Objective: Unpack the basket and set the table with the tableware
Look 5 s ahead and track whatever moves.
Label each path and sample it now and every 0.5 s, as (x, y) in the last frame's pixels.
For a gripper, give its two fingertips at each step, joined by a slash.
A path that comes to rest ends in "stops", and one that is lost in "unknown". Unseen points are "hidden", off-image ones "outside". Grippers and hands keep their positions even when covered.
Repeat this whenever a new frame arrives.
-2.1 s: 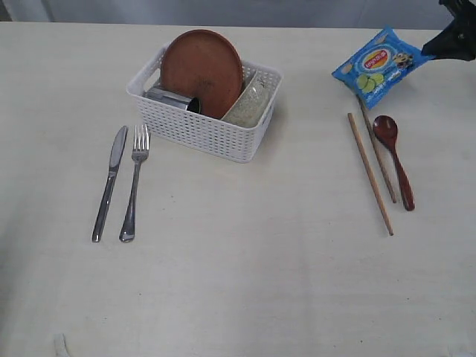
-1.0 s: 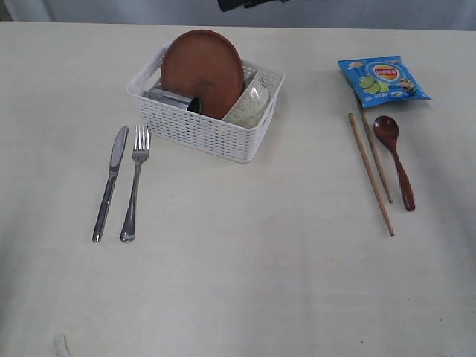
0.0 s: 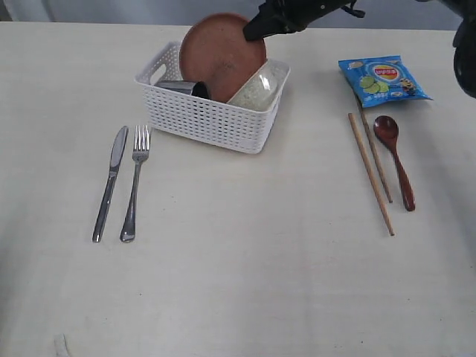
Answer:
brown wooden plate: (222, 58) hidden hidden (461, 57) (458, 86) (440, 90) (435, 94) stops
steel cup: (182, 94) (197, 86) (203, 83) stops
robot's right gripper: (245, 34)/(249, 34) outside outside outside outside (475, 86)/outside outside outside (278, 4)/(305, 7) (279, 53)/(305, 52) (262, 77)/(285, 77)

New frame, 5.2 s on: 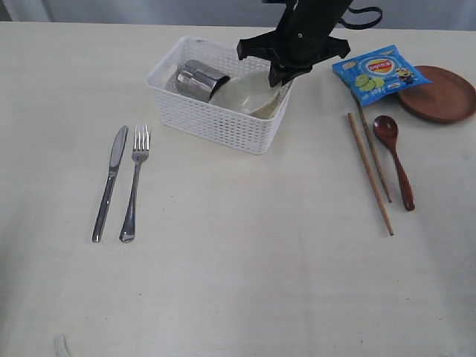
white bowl: (246, 97) (231, 135) (216, 172) (211, 189) (211, 197) (214, 195) (217, 192) stops
steel cup: (202, 81) (203, 82) (203, 84) (203, 84) (203, 84) (203, 84) (203, 84) (203, 84) (209, 83) (215, 83) (218, 80)
white plastic basket: (220, 95) (219, 96) (217, 96) (217, 96) (217, 96) (217, 96) (217, 96) (217, 96) (228, 94) (238, 92) (239, 92)
robot's right gripper: (268, 84)/(277, 84) outside (246, 112)/(249, 111) (238, 166)/(241, 165) (240, 172)/(242, 171) (242, 171)/(244, 170) (243, 169)/(250, 167) (233, 109)/(255, 102) (233, 39)/(256, 40) (280, 65)/(301, 66) (272, 36)/(292, 44)

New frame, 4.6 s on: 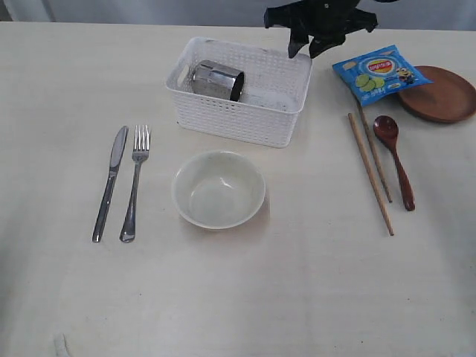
steel cup: (217, 81) (219, 80) (218, 80) (225, 74) (239, 25) (174, 43) (204, 82) (213, 72) (145, 43) (134, 58) (146, 77)
white plastic basket: (239, 92) (239, 92) (239, 92) (242, 90) (246, 85) (247, 84) (253, 77) (270, 65) stops
robot's right gripper: (289, 55)/(311, 55) (251, 36)/(271, 45) (228, 72)/(246, 80) (217, 66)/(224, 70) (238, 10)/(241, 12) (159, 26)/(162, 27) (177, 87)/(180, 86) (191, 83)/(194, 82) (117, 52)/(121, 50) (117, 73)/(119, 71) (128, 89)/(131, 87)

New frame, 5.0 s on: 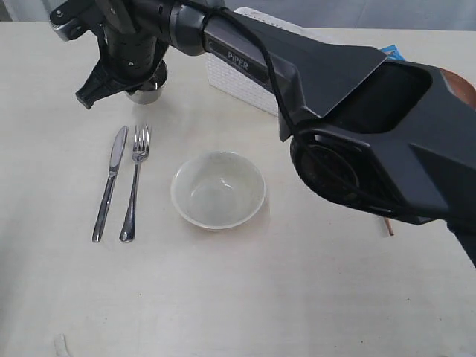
steel cup: (146, 77) (143, 88) (155, 89) (153, 89) (151, 89) (152, 93) (144, 91) (134, 88) stops
robot's right gripper: (128, 89)/(131, 87) (126, 98)/(128, 96) (138, 101)/(141, 99) (135, 101)/(138, 99) (135, 100)/(138, 98) (132, 107)/(143, 99) (126, 82)/(139, 74) (120, 78)/(133, 71) (85, 16)/(90, 14) outside outside

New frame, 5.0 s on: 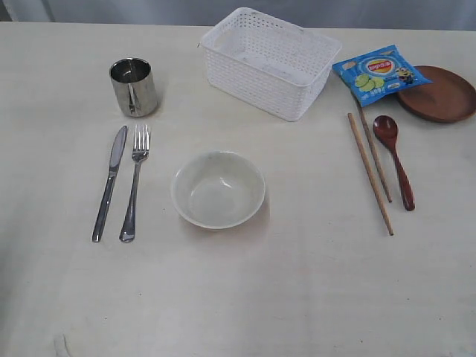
blue chip bag: (380, 74) (380, 74) (380, 74) (379, 74) (379, 71) (388, 61) (398, 50) (415, 60) (426, 71) (426, 76) (425, 81)
brown wooden plate: (435, 94) (435, 94) (435, 94) (436, 94) (434, 93) (429, 91) (424, 88) stops
robot's right gripper: outside (439, 19)/(439, 19) (453, 37)/(466, 57) (423, 67)/(430, 87) (429, 63)/(434, 84) (415, 65)/(417, 78) (420, 49)/(420, 49) (470, 36)/(470, 36) (474, 60)/outside outside outside

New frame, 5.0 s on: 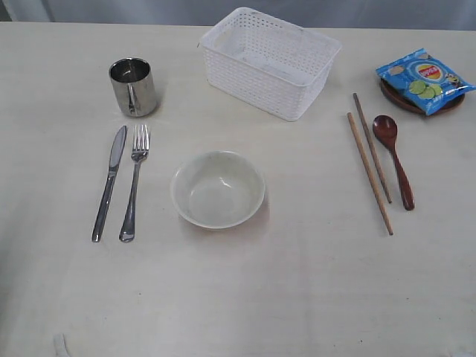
dark red wooden spoon: (396, 159) (396, 159) (396, 159) (396, 155) (395, 136) (394, 116) (254, 150) (252, 167) (250, 185) (248, 203) (246, 202)
robot's right gripper: outside (430, 50)/(430, 50) (425, 139)/(427, 139) (395, 147)/(413, 150) (389, 160)/(404, 163) (387, 116)/(393, 117) (250, 151)/(255, 147) (218, 176)/(222, 172) (240, 196)/(245, 191) (242, 207)/(248, 201) (302, 69)/(332, 57)

